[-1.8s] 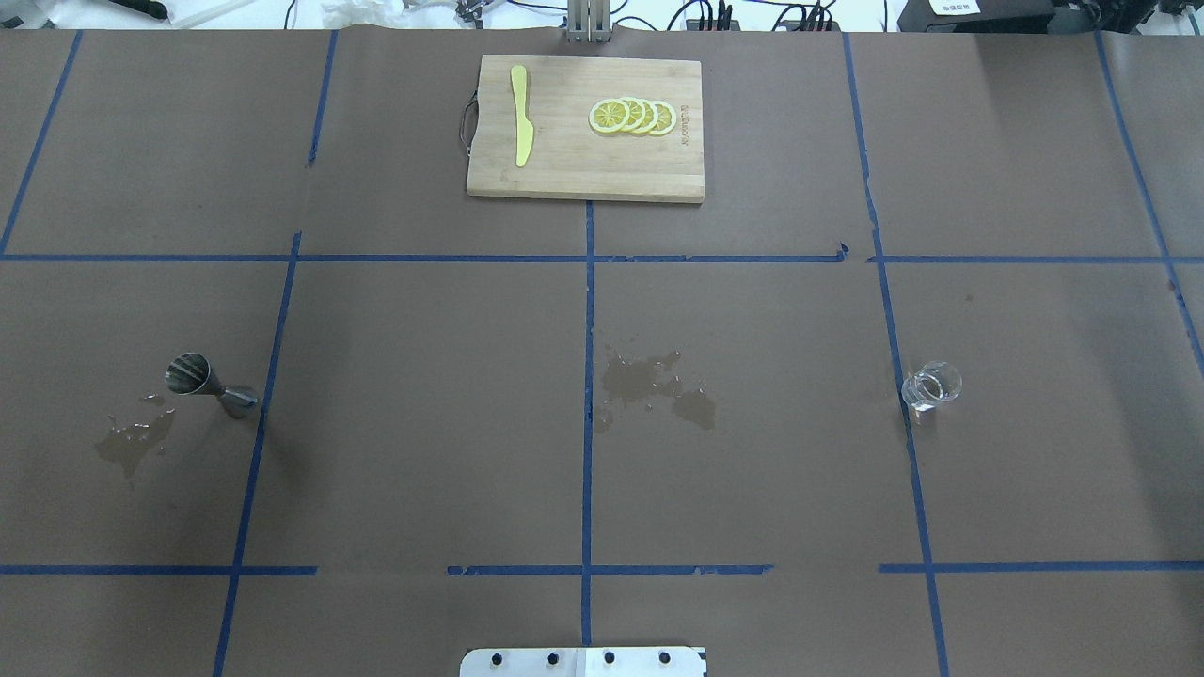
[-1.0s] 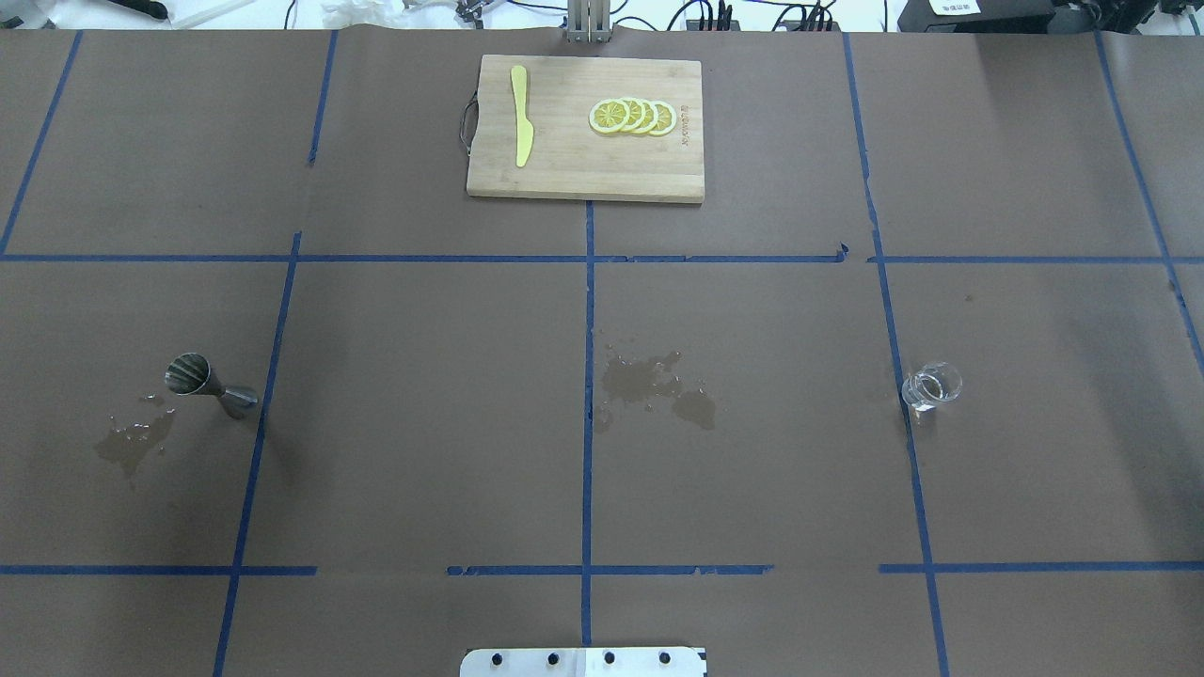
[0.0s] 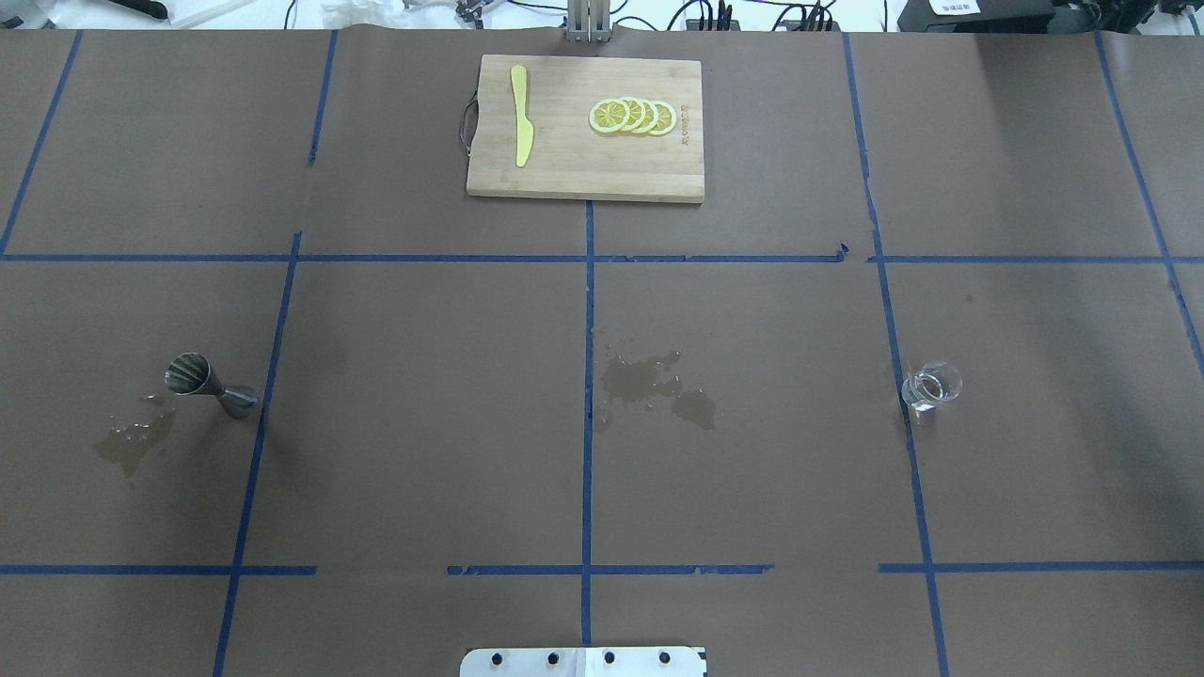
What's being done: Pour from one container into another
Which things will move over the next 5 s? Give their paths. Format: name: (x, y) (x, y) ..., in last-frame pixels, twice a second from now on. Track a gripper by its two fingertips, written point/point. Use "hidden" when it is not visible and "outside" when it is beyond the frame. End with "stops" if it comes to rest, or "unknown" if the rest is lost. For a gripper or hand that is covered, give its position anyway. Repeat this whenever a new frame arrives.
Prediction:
robot's left gripper: outside outside outside outside/(37, 164) (22, 172)/(106, 185) (44, 219)/(131, 229) (75, 291)/(157, 296) (119, 329)/(197, 334) (143, 351)/(219, 357) (152, 359)/(227, 366) (170, 367)/(243, 374)

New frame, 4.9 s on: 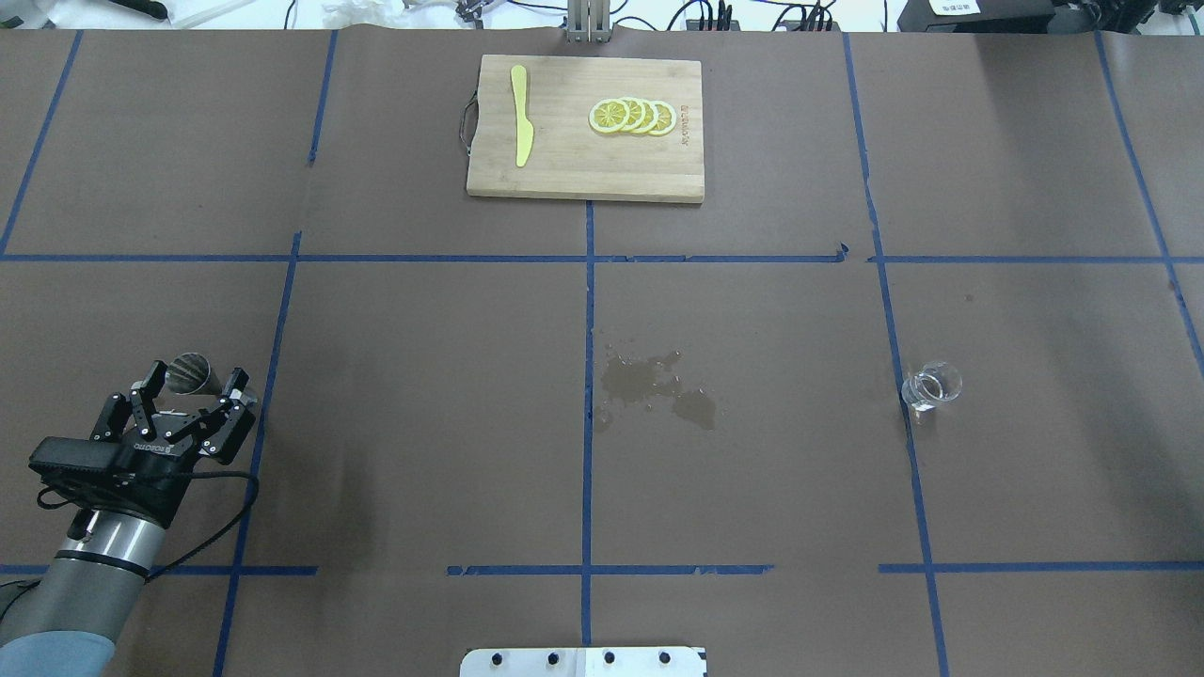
steel double-cone jigger: (209, 384) (209, 384) (209, 384) (209, 384) (209, 384) (209, 384) (208, 383) (203, 381) (205, 376) (210, 369) (248, 383)
robot's left gripper: (168, 365)/(242, 372) (174, 371)/(246, 379) (189, 377)/(259, 384) (190, 380)/(259, 387) (187, 380)/(251, 385) (197, 374)/(241, 378) (197, 374)/(240, 378) (214, 375)/(231, 377) (216, 371)/(232, 373) (221, 360)/(238, 364) (287, 381)/(301, 391)

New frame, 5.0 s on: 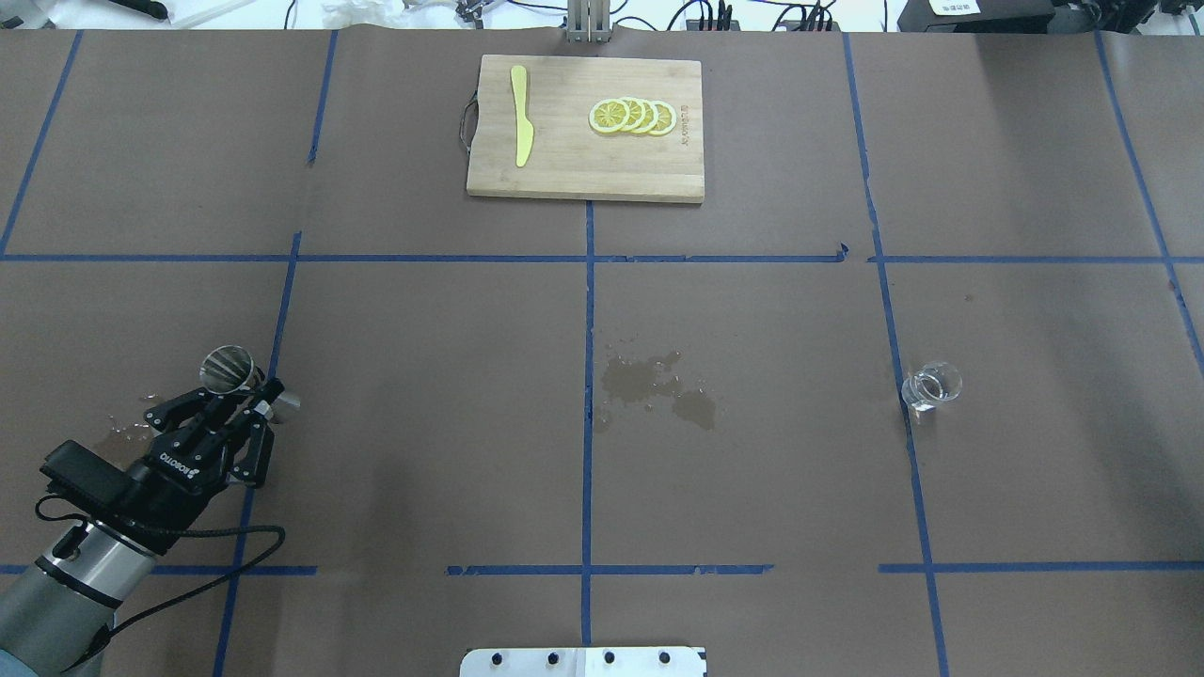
steel double-cone jigger: (246, 384) (341, 331) (435, 278) (529, 225) (593, 228) (617, 231) (608, 225) (602, 219) stops
robot's left gripper: (286, 380)/(300, 391) (343, 364)/(353, 379) (465, 270)/(472, 287) (549, 232)/(555, 248) (598, 238)/(602, 256) (620, 239)/(624, 257) (613, 232)/(617, 250) (602, 228)/(607, 245) (600, 223)/(605, 240) stops
robot's right gripper: outside outside outside outside outside outside (1094, 199)/(1170, 218) (965, 254)/(1045, 271) (926, 298)/(1007, 313) (920, 325)/(1000, 337) (912, 342)/(989, 353)

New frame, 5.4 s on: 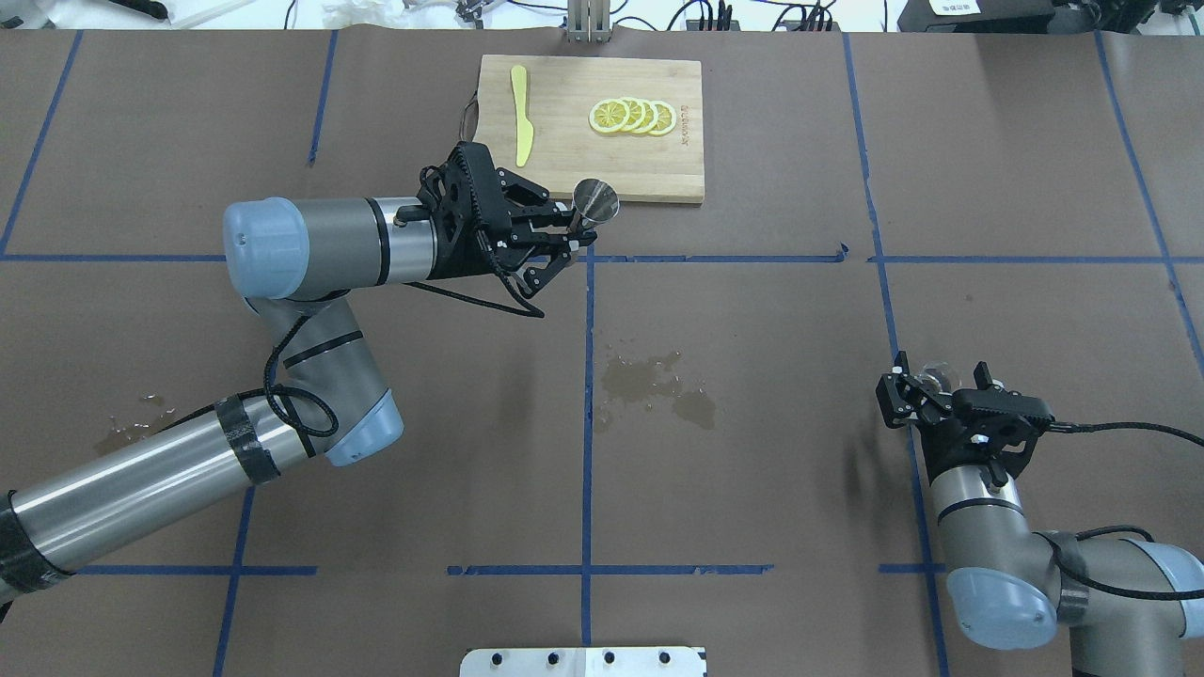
steel double-cone jigger: (591, 213) (590, 213) (587, 215) (585, 216) (585, 216) (585, 216) (585, 216) (585, 216) (584, 216) (589, 230) (598, 250)
small clear glass cup: (931, 387) (931, 387) (931, 387) (931, 387) (931, 387) (930, 386) (928, 381) (923, 369) (903, 341) (872, 308) (837, 274)
robot's left gripper: (592, 222)/(597, 239) (591, 223)/(597, 239) (587, 224)/(593, 241) (585, 225)/(591, 242) (585, 225)/(591, 242) (585, 226)/(591, 242) (586, 225)/(591, 241) (585, 223)/(591, 240) (583, 224)/(589, 240) (589, 234)/(595, 251) (601, 261)/(607, 278)
robot's right gripper: (902, 354)/(977, 364) (902, 366)/(975, 376) (899, 367)/(971, 377) (901, 368)/(971, 378) (900, 367)/(958, 375) (907, 365)/(945, 371) (904, 360)/(943, 364) (899, 340)/(940, 341) (884, 319)/(928, 317) (824, 279)/(867, 275) (803, 253)/(847, 247)

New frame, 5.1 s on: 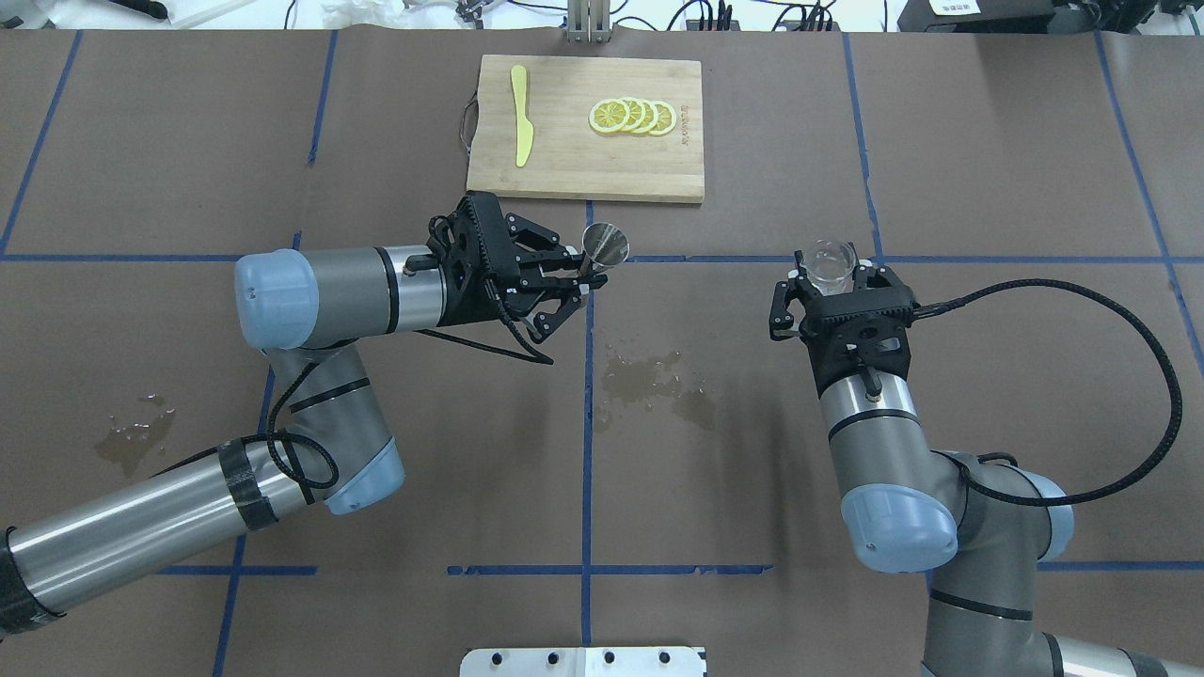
steel double-cone jigger: (600, 256) (600, 264) (600, 269) (603, 271) (607, 275) (608, 277) (608, 279) (610, 282) (614, 286) stops
small clear glass cup: (828, 265) (819, 260) (792, 253) (731, 236) (705, 242) (687, 251) (671, 254) stops
robot's left gripper: (603, 268)/(609, 285) (601, 275)/(607, 292) (601, 279)/(607, 295) (605, 282)/(611, 299) (608, 286)/(614, 303) (608, 288)/(614, 304) (608, 288)/(614, 304) (612, 293)/(618, 309) (619, 299)/(625, 316) stops
robot's right gripper: (800, 251)/(844, 245) (795, 249)/(839, 242) (752, 235)/(797, 225) (698, 221)/(743, 208) (681, 233)/(725, 214) (673, 248)/(715, 226) (655, 251)/(696, 228) stops

